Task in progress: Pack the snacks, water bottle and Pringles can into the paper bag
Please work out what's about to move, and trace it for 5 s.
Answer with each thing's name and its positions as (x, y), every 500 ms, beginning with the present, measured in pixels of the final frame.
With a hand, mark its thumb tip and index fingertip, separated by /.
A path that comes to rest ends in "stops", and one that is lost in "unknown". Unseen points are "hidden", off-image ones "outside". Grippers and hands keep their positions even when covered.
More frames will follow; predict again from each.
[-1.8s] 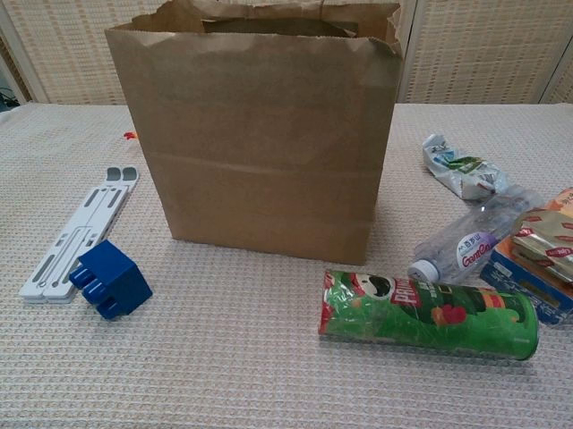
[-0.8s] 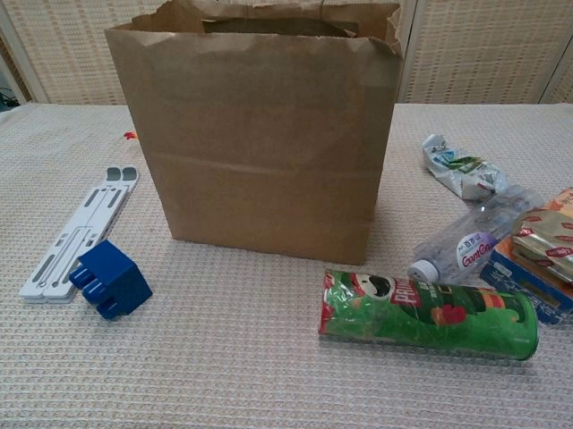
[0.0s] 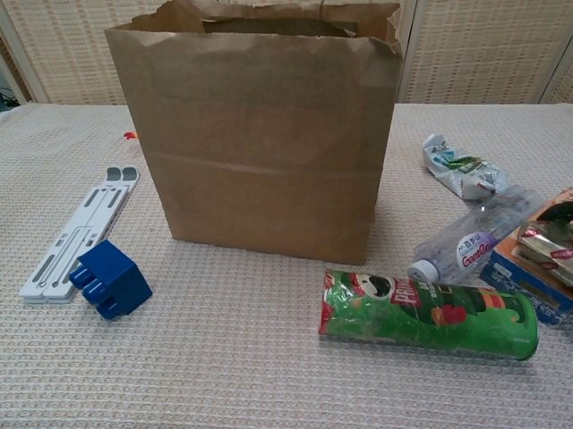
gold and red snack packet: (551, 247) (557, 187) hidden hidden hidden hidden hidden hidden hidden hidden hidden
orange and blue cookie box: (541, 259) (541, 259) (541, 259) (541, 259) (541, 259) (541, 259) (541, 259) (541, 259) (541, 259) (541, 259) (540, 238)
clear plastic water bottle: (476, 238) (476, 238) (476, 238) (476, 238) (476, 238) (476, 238) (476, 238) (476, 238) (476, 238) (476, 238) (464, 226)
right robot hand: (571, 268)/(540, 219) (571, 210)/(568, 162) outside outside outside outside outside outside (571, 259)/(560, 175) (571, 282)/(536, 194) (571, 265)/(556, 184)

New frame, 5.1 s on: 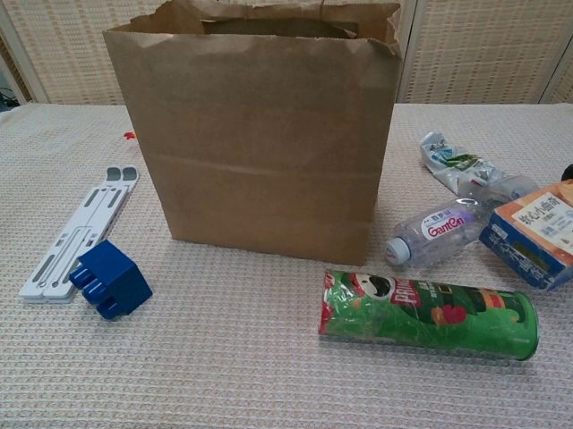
orange and blue cookie box: (540, 232) (559, 61) hidden hidden (319, 14) (309, 38) hidden hidden hidden hidden hidden
clear plastic water bottle: (461, 223) (466, 228) (466, 228) (466, 228) (466, 228) (466, 228) (466, 228) (466, 228) (466, 228) (471, 223) (491, 203)
right robot hand: (571, 259)/(562, 181) outside outside outside outside outside outside outside (551, 247)/(471, 167) (482, 268)/(425, 205) (478, 227)/(462, 196)

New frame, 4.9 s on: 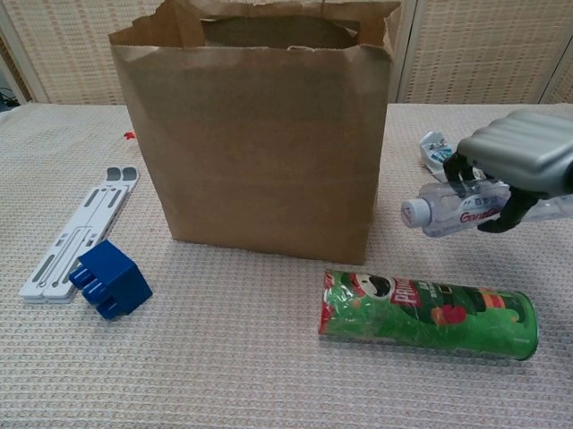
clear plastic water bottle: (491, 203) hidden hidden (304, 11) (255, 58) (220, 82) stops
crumpled white and green snack bag: (466, 170) (466, 170) (466, 170) (466, 170) (466, 170) (466, 170) (466, 170) (466, 170) (466, 170) (460, 173) (464, 146)
right robot hand: (478, 227)/(462, 196) outside outside outside outside outside (571, 156)/(565, 88) (525, 177)/(526, 101) (478, 198)/(483, 124) (451, 193)/(453, 149) (450, 143)/(448, 119)

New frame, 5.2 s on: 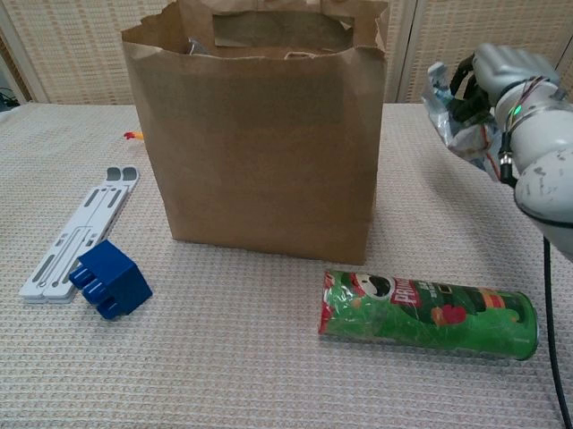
clear plastic water bottle: (220, 82) (220, 82) (220, 82) (223, 82) (250, 81) (307, 79) (322, 79) (322, 79) (322, 79) hidden (324, 79)
crumpled white and green snack bag: (469, 127) hidden hidden (349, 11) hidden hidden hidden hidden hidden hidden hidden
green Pringles can: (428, 314) (428, 314) (428, 314) (428, 314) (428, 314) (428, 314) (428, 314) (428, 314) (431, 299) (435, 161) (428, 13)
right robot hand: (452, 114)/(451, 92) outside outside outside (377, 26)/(360, 1) (528, 90)/(486, 4) (551, 249)/(459, 142) (499, 349)/(402, 242) (457, 347)/(394, 257) (447, 217)/(403, 109) (358, 2)/(354, 0)

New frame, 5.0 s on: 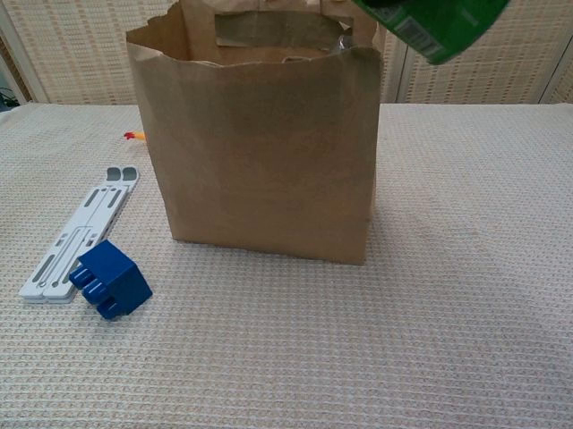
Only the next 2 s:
green Pringles can: (428, 13) (329, 9) (309, 52) hidden hidden
right robot hand: (358, 2)/(354, 0) outside outside (447, 4)/(416, 0) outside

